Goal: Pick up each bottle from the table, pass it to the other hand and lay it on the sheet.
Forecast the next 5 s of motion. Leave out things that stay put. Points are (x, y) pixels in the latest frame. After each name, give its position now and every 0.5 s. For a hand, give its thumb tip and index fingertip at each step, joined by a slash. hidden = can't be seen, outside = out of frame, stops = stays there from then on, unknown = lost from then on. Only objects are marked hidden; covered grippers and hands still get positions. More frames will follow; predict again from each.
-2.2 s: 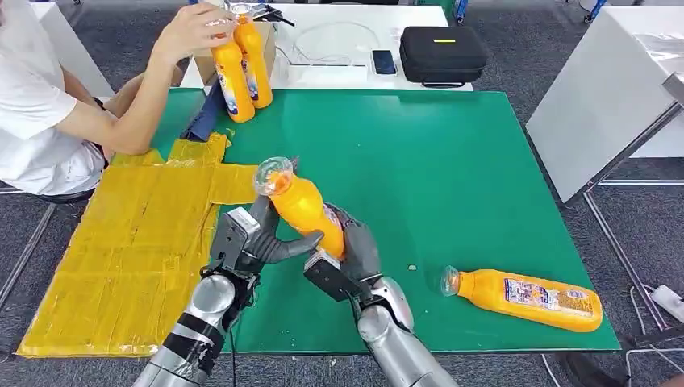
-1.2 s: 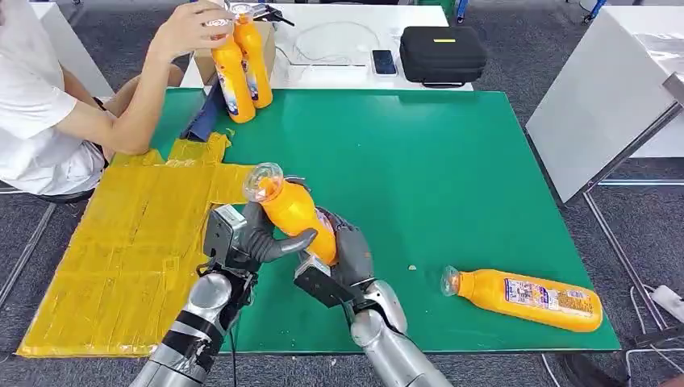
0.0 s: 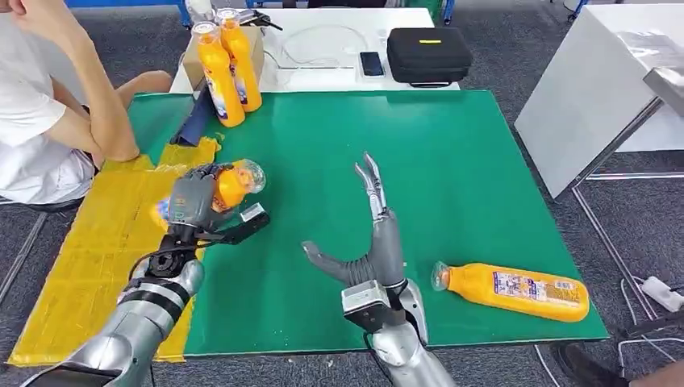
orange detergent bottle: (205, 197) (167, 232) (169, 232) (171, 232) (171, 221) (171, 222) (172, 222) (172, 222) (172, 222) (229, 181) (260, 106)
left robot hand: (227, 214)/(231, 166) (199, 237)/(206, 199) (199, 242)/(206, 199) (205, 242)/(201, 189) (214, 229)/(188, 175) (189, 207)/(131, 154) (216, 230)/(151, 180) (243, 247)/(179, 193) (253, 250)/(195, 195) (254, 248)/(198, 194) (257, 247)/(200, 193)
right robot hand: (305, 245)/(357, 165) (301, 248)/(354, 167) (299, 250)/(348, 168) (295, 252)/(335, 171) (319, 266)/(344, 194) (343, 276)/(359, 208) (389, 302)/(393, 241) (428, 315)/(434, 255) (455, 314)/(465, 254) (474, 312)/(487, 252) (495, 310)/(507, 253)
human hand: (15, 7)/(10, 2) (15, 4)/(9, 1) (13, 5)/(6, 1) (13, 9)/(5, 2) (17, 7)/(8, 1) (24, 5)/(16, 0) (116, 16)/(122, 17) (227, 130)/(247, 147) (263, 172)/(272, 203) (236, 110)/(250, 114) (224, 55)/(235, 45)

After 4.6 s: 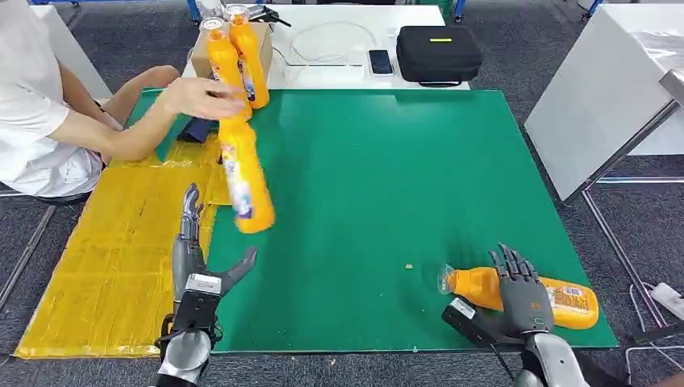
orange detergent bottle: (244, 171) (256, 100) (255, 87) (266, 85) (271, 84) (270, 83) (279, 82) (277, 80) stops
orange detergent bottle: (522, 296) (522, 294) (524, 288) (528, 282) (510, 270) (442, 231) (402, 208) (367, 203) (332, 210) (301, 219) (291, 220)
left robot hand: (254, 248)/(198, 193) (258, 247)/(202, 192) (261, 245)/(207, 190) (264, 245)/(211, 189) (274, 246)/(225, 189) (308, 258)/(274, 191) (330, 263)/(307, 189) (340, 264)/(321, 189) (337, 256)/(317, 181) (326, 243)/(302, 167) (318, 240)/(295, 171)
right robot hand: (478, 311)/(492, 251) (501, 310)/(513, 254) (524, 308)/(535, 259) (536, 306)/(547, 264) (520, 298)/(531, 256) (460, 268)/(467, 217) (403, 242)/(426, 201) (357, 235)/(389, 199) (328, 244)/(356, 208) (301, 255)/(326, 221) (292, 258)/(317, 224)
human hand: (229, 94)/(245, 91) (225, 49)/(237, 40) (232, 37)/(245, 30) (239, 37)/(253, 29) (246, 41)/(265, 34) (245, 41)/(260, 32) (251, 39)/(270, 43) (250, 38)/(269, 41) (240, 34)/(264, 26) (230, 27)/(263, 21) (231, 27)/(263, 23)

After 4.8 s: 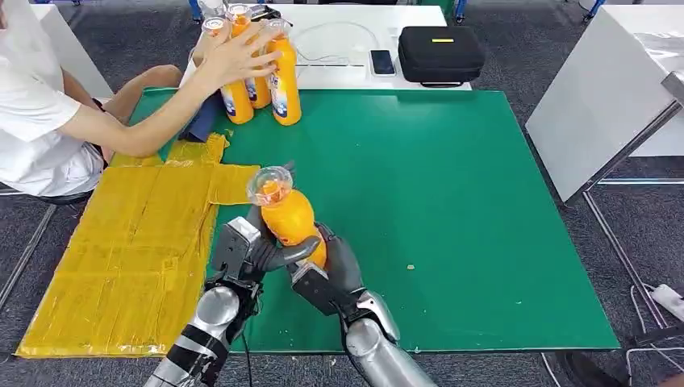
orange detergent bottle: (292, 220) (290, 220) (273, 212) (226, 201) (192, 208) (185, 220) (202, 214) (203, 214) (204, 211) (203, 213) (216, 216)
left robot hand: (318, 241)/(293, 165) (316, 239)/(298, 180) (298, 230)/(283, 182) (252, 219)/(249, 174) (220, 225)/(233, 184) (214, 235)/(227, 199) (218, 235)/(231, 192) (234, 251)/(245, 199) (261, 252)/(249, 197) (268, 280)/(241, 228) (267, 301)/(264, 250)
right robot hand: (293, 258)/(317, 223) (291, 259)/(315, 225) (302, 264)/(331, 215) (325, 268)/(364, 196) (332, 267)/(373, 191) (330, 268)/(369, 190) (320, 269)/(351, 189) (323, 270)/(354, 193) (333, 283)/(368, 210) (380, 290)/(430, 229) (398, 285)/(448, 232)
human hand: (231, 28)/(265, 22) (231, 26)/(261, 23) (231, 27)/(261, 24) (230, 28)/(264, 25) (226, 27)/(254, 23) (216, 24)/(228, 20) (216, 20)/(228, 14) (216, 19)/(228, 14) (252, 90)/(269, 109) (266, 172)/(255, 223) (267, 153)/(270, 186)

